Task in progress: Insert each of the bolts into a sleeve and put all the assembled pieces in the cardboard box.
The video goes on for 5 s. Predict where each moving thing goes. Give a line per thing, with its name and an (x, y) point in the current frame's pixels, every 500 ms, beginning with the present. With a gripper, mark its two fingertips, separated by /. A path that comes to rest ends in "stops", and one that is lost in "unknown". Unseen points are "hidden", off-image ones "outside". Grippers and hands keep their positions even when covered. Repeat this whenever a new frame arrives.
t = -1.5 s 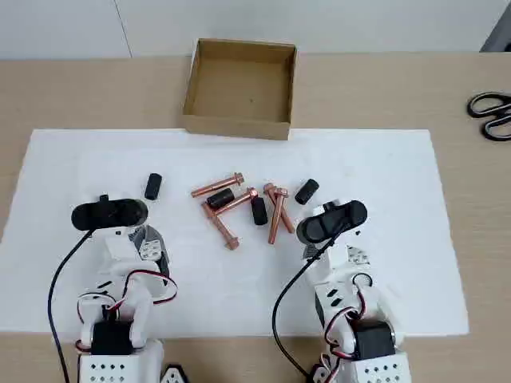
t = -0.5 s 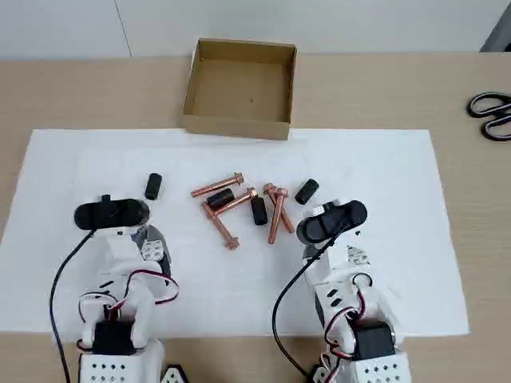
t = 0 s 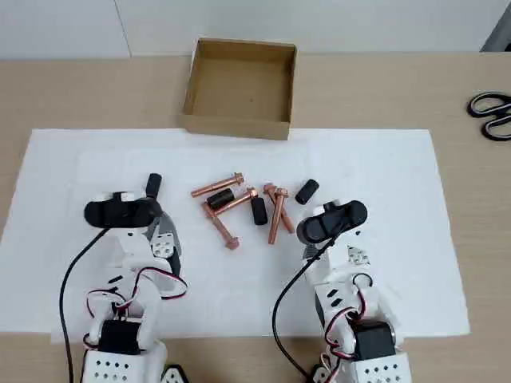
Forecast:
left gripper: (149, 210)/(159, 211) (156, 202)/(165, 203) (162, 194)/(171, 195) (168, 187)/(176, 189) (172, 184)/(180, 186) (176, 180)/(184, 183) (176, 180)/(184, 183) (177, 183)/(186, 185) (178, 183)/(186, 186) (178, 182)/(186, 184) (175, 176)/(184, 176)
right gripper: (313, 229)/(322, 225) (318, 227)/(331, 222) (322, 225)/(341, 218) (326, 223)/(349, 215) (324, 218)/(350, 213) (323, 214)/(351, 211) (322, 212)/(344, 210) (324, 211)/(339, 210) (318, 195)/(334, 191) (319, 184)/(336, 178) (351, 195)/(370, 191)

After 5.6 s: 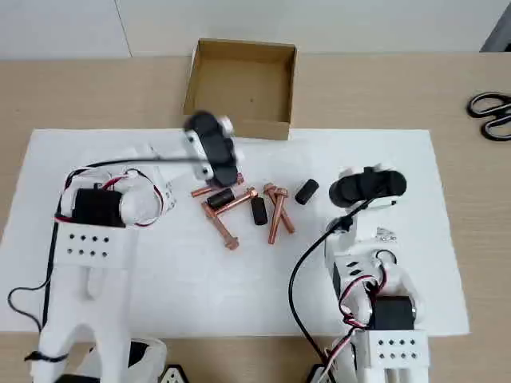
copper bolt: (220, 226) (220, 226) (220, 226) (220, 226) (220, 226) (220, 226) (219, 221) (209, 199) (187, 177) (181, 156) (176, 156)
black sleeve: (344, 223) (343, 234) (353, 233) (363, 232) (371, 231) (371, 231) (371, 231) (371, 231) (327, 215) (288, 184) (269, 192)
left gripper: (147, 184)/(150, 196) (188, 210)/(186, 233) (196, 213)/(191, 238) (203, 216)/(196, 242) (212, 218)/(202, 244) (225, 218)/(214, 237) (223, 218)/(215, 226) (213, 195)/(206, 204) (185, 170)/(193, 177) (175, 149)/(192, 152) (160, 148)/(180, 145)
right gripper: (337, 223)/(354, 221) (335, 232)/(352, 231) (345, 230)/(362, 231) (355, 229)/(373, 230) (363, 227)/(381, 229) (363, 227)/(381, 229) (363, 227)/(381, 229) (363, 227)/(381, 229) (319, 214)/(336, 210) (279, 183)/(295, 176) (258, 189)/(274, 179)

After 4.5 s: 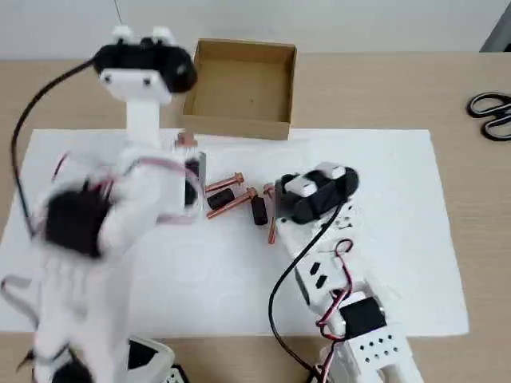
copper bolt: (181, 156) (176, 156) (177, 158) (188, 162) (198, 165) (211, 161) (224, 170) (232, 180) (237, 187) (245, 194) (249, 198)
black sleeve: (288, 184) (269, 192) (256, 195) (255, 190) (253, 186) (250, 195) (251, 199) (252, 200) stops
left gripper: (175, 149)/(192, 152) (160, 148)/(180, 145) (155, 148)/(177, 142) (162, 152)/(185, 145) (169, 156)/(193, 148) (185, 151)/(209, 144) (200, 157)/(223, 151) (210, 165)/(233, 160) (220, 173)/(242, 173) (233, 183)/(255, 188) (240, 187)/(263, 197)
right gripper: (279, 183)/(295, 176) (258, 189)/(274, 179) (244, 191)/(261, 179) (243, 187)/(260, 174) (241, 183)/(259, 170) (236, 193)/(253, 179) (236, 197)/(253, 183) stops

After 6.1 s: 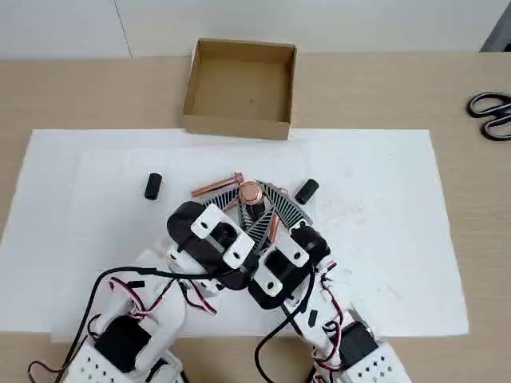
copper bolt: (252, 199) (251, 203) (249, 205) (248, 206) (260, 199) (294, 177) (315, 164) hidden hidden (238, 73) (235, 94)
black sleeve: (255, 207) (253, 210) (251, 211) (249, 211) (261, 204) (294, 183) (314, 171) hidden hidden (246, 75) (244, 97)
left gripper: (244, 188)/(273, 207) (242, 191)/(270, 211) (238, 191)/(264, 209) (233, 190)/(258, 207) (202, 177)/(230, 188) (155, 176)/(171, 180) (128, 176)/(137, 176) stops
right gripper: (240, 198)/(258, 180) (236, 200)/(253, 184) (236, 202)/(251, 186) (235, 203)/(249, 188) (248, 196)/(263, 181) (283, 173)/(302, 161) (302, 129)/(321, 120) (291, 76)/(307, 69) (263, 68)/(278, 59) (234, 78)/(251, 64) (241, 60)/(268, 39)

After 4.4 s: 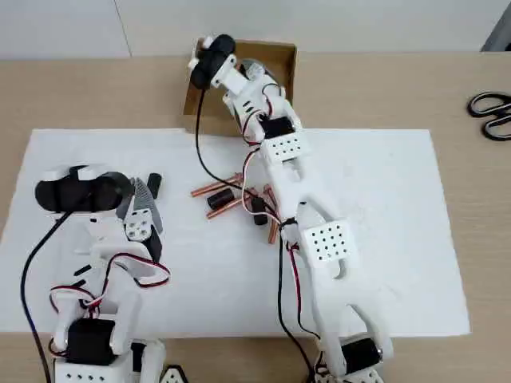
copper bolt: (238, 72) (236, 88) (233, 113) (236, 119) stops
black sleeve: (245, 73) (244, 91) (240, 114) (238, 120) stops
left gripper: (129, 177)/(137, 177) (129, 177)/(137, 177) (129, 178)/(138, 178) (143, 189)/(152, 190) (161, 202)/(170, 204) stops
right gripper: (235, 75)/(247, 63) (239, 66)/(265, 46) (249, 48)/(280, 25) (255, 60)/(289, 36) (305, 65)/(348, 40) (439, 104)/(487, 92) (401, 124)/(446, 104) (303, 177)/(339, 155) (340, 202)/(380, 197) (367, 181)/(407, 189) (324, 171)/(360, 178)

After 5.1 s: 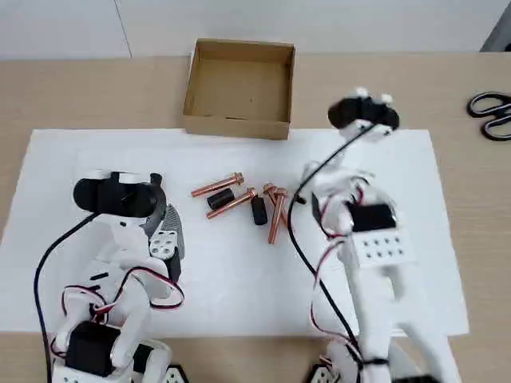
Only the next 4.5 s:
black sleeve: (307, 191) (307, 191) (307, 191) (307, 191) (306, 191) hidden (331, 150) (332, 178) (365, 194) (401, 203)
left gripper: (161, 202)/(170, 204) (161, 202)/(170, 204) (162, 203)/(171, 205) (162, 203)/(171, 206) (162, 203)/(171, 206) (162, 203)/(171, 206) (175, 211)/(183, 213) (191, 222)/(198, 224) (197, 208)/(208, 211) (222, 185)/(239, 193)
right gripper: (311, 170)/(347, 176) (303, 168)/(332, 186) (302, 175)/(326, 194) (300, 181)/(319, 197) (299, 184)/(314, 196) (310, 160)/(324, 170) (320, 148)/(337, 151) (323, 180)/(342, 176) (355, 195)/(375, 193) (392, 201)/(411, 204)

